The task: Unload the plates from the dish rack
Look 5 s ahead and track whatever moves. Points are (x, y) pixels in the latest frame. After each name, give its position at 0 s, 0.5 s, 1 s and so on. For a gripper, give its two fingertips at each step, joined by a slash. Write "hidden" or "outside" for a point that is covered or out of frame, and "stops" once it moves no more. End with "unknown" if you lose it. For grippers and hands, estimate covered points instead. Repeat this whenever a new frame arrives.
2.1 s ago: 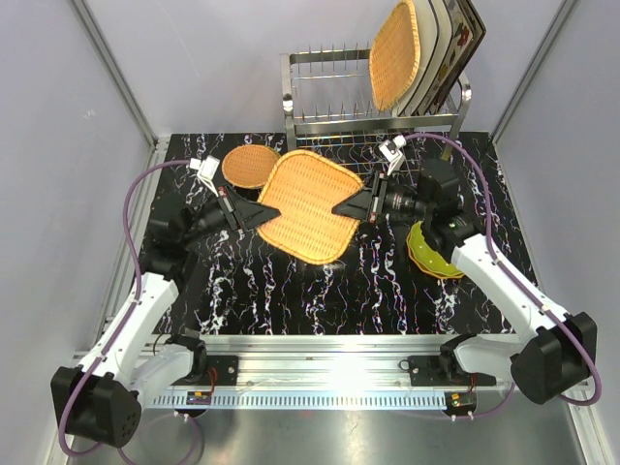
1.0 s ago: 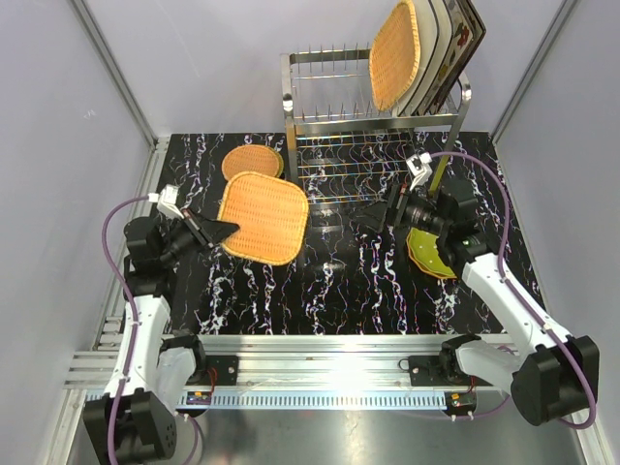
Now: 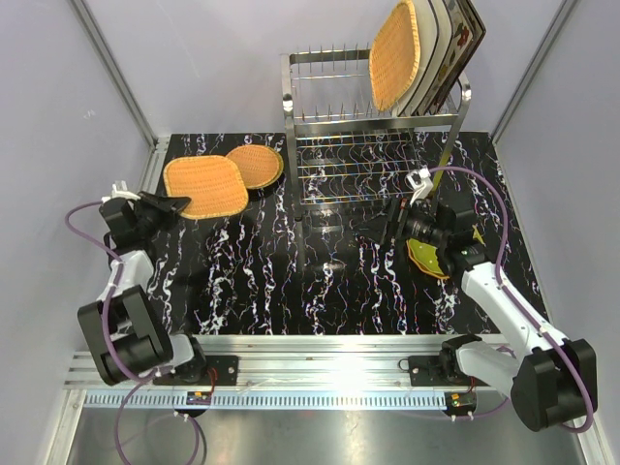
square woven wicker plate: (205, 187) (194, 192) (189, 191) (191, 197) stops
robot's left gripper: (187, 199)/(187, 198) (173, 204)/(173, 202) (172, 203)/(172, 201) (171, 222)/(177, 203) (160, 231)/(173, 211) (149, 228)/(165, 208) (155, 232)/(173, 212) (171, 226)/(195, 210) (178, 236)/(205, 224) stops
robot's right gripper: (355, 228)/(371, 225) (356, 227)/(372, 225) (357, 226)/(375, 225) (357, 223)/(375, 220) (358, 224)/(376, 219) (361, 224)/(380, 212) (369, 209)/(388, 186) (374, 170)/(396, 142) (373, 102)/(401, 87) (392, 70)/(424, 70) (376, 63)/(417, 64)

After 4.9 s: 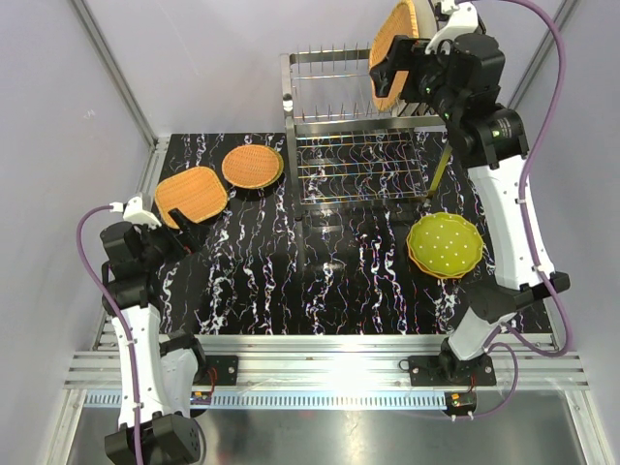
square woven wicker plate: (394, 55) (394, 55) (393, 55) (393, 54) (392, 53) (392, 52) (392, 48) (391, 33) (382, 24) (357, 31) (320, 70)
robot's left gripper: (180, 238)/(207, 228) (180, 237)/(207, 226) (180, 236)/(207, 226) (180, 237)/(207, 226) (181, 237)/(208, 226) (182, 237)/(209, 226) (185, 230)/(210, 219) (190, 223)/(212, 211) (201, 204)/(214, 191) (220, 182)/(227, 173) (231, 165)/(236, 156)
robot's right gripper: (374, 70)/(413, 70) (382, 58)/(423, 63) (381, 50)/(421, 60) (377, 55)/(415, 65) (405, 53)/(415, 56) (408, 52)/(410, 53) (408, 46)/(410, 46) (413, 22)/(415, 22) (405, 18)/(407, 18) (391, 22)/(393, 22) (361, 57)/(362, 58)

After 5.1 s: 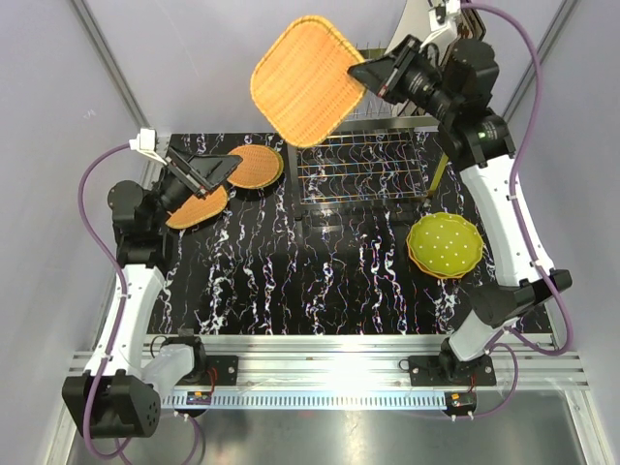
square woven wicker plate: (309, 81) (283, 123) (271, 146) (263, 165) (245, 169) (226, 167) (211, 171) (200, 178) (189, 186) (184, 187) (182, 188)
robot's left gripper: (235, 163)/(239, 155) (247, 163)/(250, 156) (250, 162)/(250, 161) (247, 177)/(247, 177) (221, 184)/(221, 184) (211, 185)/(211, 184) (194, 186)/(195, 185) (184, 195)/(184, 193) (180, 203)/(180, 202) stops
robot's right gripper: (351, 70)/(352, 71) (324, 105)/(325, 106) (312, 127)/(313, 128) (309, 143)/(321, 139) (322, 177)/(333, 161) (335, 209)/(347, 190) (338, 219)/(351, 200) (340, 222)/(355, 205) stops

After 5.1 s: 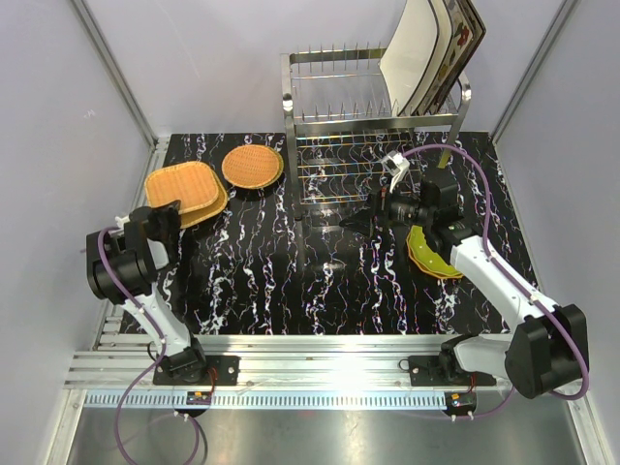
square woven wicker plate: (182, 188) (187, 186) (189, 192) (190, 195) (190, 196) stops
robot's left gripper: (177, 203)/(176, 201) (183, 200)/(182, 197) (185, 209)/(181, 191) (187, 217)/(183, 188) (187, 223)/(187, 193) (186, 228)/(190, 199) (190, 228)/(197, 199) (179, 213)/(194, 188) (172, 215)/(195, 199) (175, 220)/(201, 209) (185, 224)/(210, 217)
robot's right gripper: (341, 222)/(356, 209) (342, 221)/(357, 209) (342, 221)/(358, 208) (343, 220)/(358, 206) (344, 219)/(359, 205) (344, 220)/(359, 205) (344, 220)/(360, 204) (349, 211)/(365, 188) (356, 185)/(375, 159) (366, 140)/(397, 123) (392, 91)/(432, 89)

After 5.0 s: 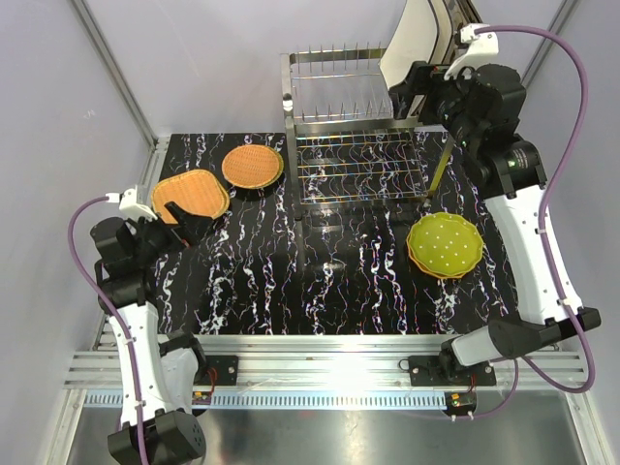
square white plate with dark rim: (410, 49) (410, 49) (410, 49) (410, 49) (409, 48) (406, 45) (404, 44) (400, 43) (405, 38) (412, 31) (412, 26)
robot's left gripper: (185, 225)/(210, 217) (186, 226)/(211, 219) (187, 226)/(212, 219) (189, 226)/(213, 218) (188, 223)/(211, 214) (188, 221)/(210, 212) (187, 220)/(210, 211) (186, 215)/(208, 206) (188, 209)/(208, 198) (198, 199)/(215, 187) (208, 191)/(224, 181)
robot's right gripper: (393, 89)/(433, 88) (397, 61)/(435, 72) (391, 65)/(424, 79) (392, 65)/(425, 76) (396, 58)/(427, 66) (401, 57)/(426, 62) (406, 67)/(415, 68) (407, 67)/(412, 67) (413, 58)/(418, 58) (419, 47)/(424, 48) (423, 43)/(429, 44)

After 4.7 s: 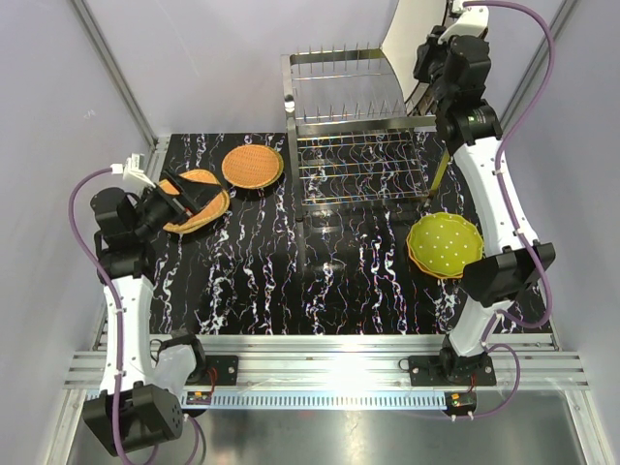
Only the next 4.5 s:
square white plate with dark rim: (416, 30) (409, 22) (404, 18) (386, 23) (354, 52) (326, 87) (302, 133) (292, 161) (288, 181) (283, 202)
robot's left gripper: (205, 196)/(220, 185) (209, 190)/(224, 181) (211, 190)/(226, 181) (216, 175)/(226, 168) (217, 175)/(225, 171) (222, 177)/(230, 175) (232, 181)/(239, 182) (247, 187)/(250, 188) (254, 195)/(254, 195) (257, 215)/(257, 215)
robot's right gripper: (421, 48)/(426, 48) (414, 36)/(419, 37) (418, 21)/(423, 22) (393, 34)/(397, 35) (368, 69)/(371, 71) (347, 101)/(349, 102) (323, 148)/(324, 148) (307, 182)/(308, 181) (308, 190)/(311, 186) (314, 199)/(324, 187)

